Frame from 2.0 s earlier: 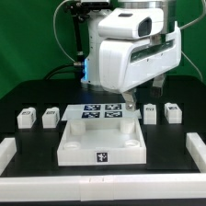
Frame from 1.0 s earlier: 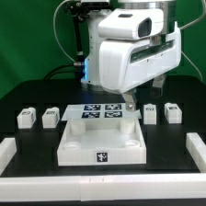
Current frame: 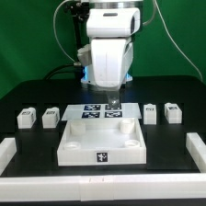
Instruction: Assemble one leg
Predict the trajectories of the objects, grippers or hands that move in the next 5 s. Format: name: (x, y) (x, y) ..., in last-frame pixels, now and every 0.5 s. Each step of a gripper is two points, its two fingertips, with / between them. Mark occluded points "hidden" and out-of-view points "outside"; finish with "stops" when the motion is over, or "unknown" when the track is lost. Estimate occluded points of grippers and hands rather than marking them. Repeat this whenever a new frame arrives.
white square tabletop: (102, 141) (102, 141) (102, 141) (102, 141) (102, 141) (102, 141) (102, 140) (104, 141) (106, 142) (130, 149) (138, 152)
robot gripper: (114, 108)/(118, 95) (111, 108)/(110, 95) (103, 111)/(103, 98) (104, 120)/(104, 106) (105, 127)/(104, 112) (106, 131)/(105, 119) (106, 129)/(105, 126) (108, 130)/(108, 126) (111, 130)/(110, 126) (131, 136)/(130, 132) (138, 139)/(137, 135)

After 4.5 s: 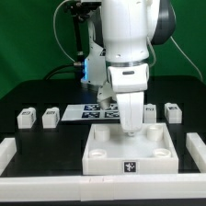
white square tabletop: (130, 149) (138, 152) (147, 155) (150, 156) stops
robot gripper: (131, 136)/(130, 132) (138, 139)/(137, 135) (145, 143)/(145, 139) (149, 148)/(146, 137) (149, 148)/(146, 131) (150, 136)/(149, 121) (152, 125)/(170, 112) (151, 121)/(189, 111) (154, 117)/(195, 111) (157, 112)/(199, 110) (159, 112)/(198, 112)

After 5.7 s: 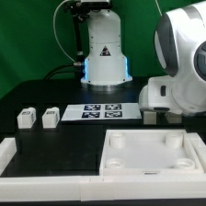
white table leg with marker tags: (173, 113) (173, 113) (175, 113) (176, 112) (177, 107) (179, 90) (188, 87) (192, 84) (187, 83) (174, 89) (166, 97)
robot gripper: (160, 113)/(197, 113) (160, 114)/(197, 114) (165, 114)/(190, 114) (168, 114)/(184, 114) (168, 109)/(185, 109) (170, 92)/(189, 92) (178, 88)/(199, 86) (181, 83)/(204, 80) (175, 82)/(201, 77) (163, 86)/(188, 82) (153, 94)/(180, 90)

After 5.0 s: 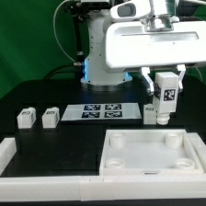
white table leg with marker tags: (166, 97) (176, 109) (177, 110) (181, 121) (184, 131) (188, 142) (188, 143) stops
robot gripper: (153, 94)/(180, 90) (162, 107)/(192, 103) (162, 108)/(192, 104) (167, 119)/(196, 114) (171, 130)/(200, 124) (175, 140)/(203, 134) (172, 142)/(204, 134) (166, 143)/(204, 132) (165, 136)/(204, 126) (165, 129)/(204, 119) (168, 134)/(204, 122)

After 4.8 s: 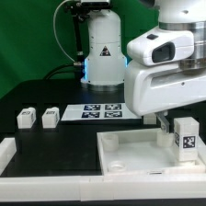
white square tabletop: (148, 156) (148, 156) (149, 156) (153, 154) (153, 155) (153, 154) (153, 154) (153, 154) (153, 155) (153, 156) (154, 157)
white table leg with marker tags: (186, 143) (186, 143) (187, 142) (189, 142) (189, 143) (188, 143) (189, 144) (189, 144) (189, 144) (189, 145) (191, 146)
robot gripper: (168, 134)/(204, 121) (168, 135)/(204, 124) (170, 136)/(204, 128) (175, 133)/(203, 133) (178, 129)/(203, 137) (183, 129)/(202, 141) (186, 125)/(204, 146) (180, 129)/(204, 143) (178, 131)/(204, 141) (176, 133)/(201, 140) (180, 134)/(197, 142)

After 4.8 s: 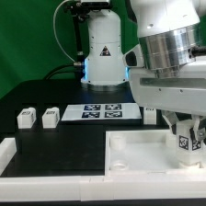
white table leg with marker tags: (190, 145) (194, 148) (191, 148) (190, 148) (190, 148) (190, 148) (191, 148) stops
robot gripper: (175, 134)/(199, 140) (188, 133)/(193, 144) (195, 133)/(187, 147) (187, 132)/(199, 148) (176, 135)/(204, 147) (171, 139)/(204, 146) (180, 138)/(198, 148) (183, 137)/(193, 148) (171, 138)/(203, 147) (169, 141)/(204, 138) (174, 141)/(204, 139)

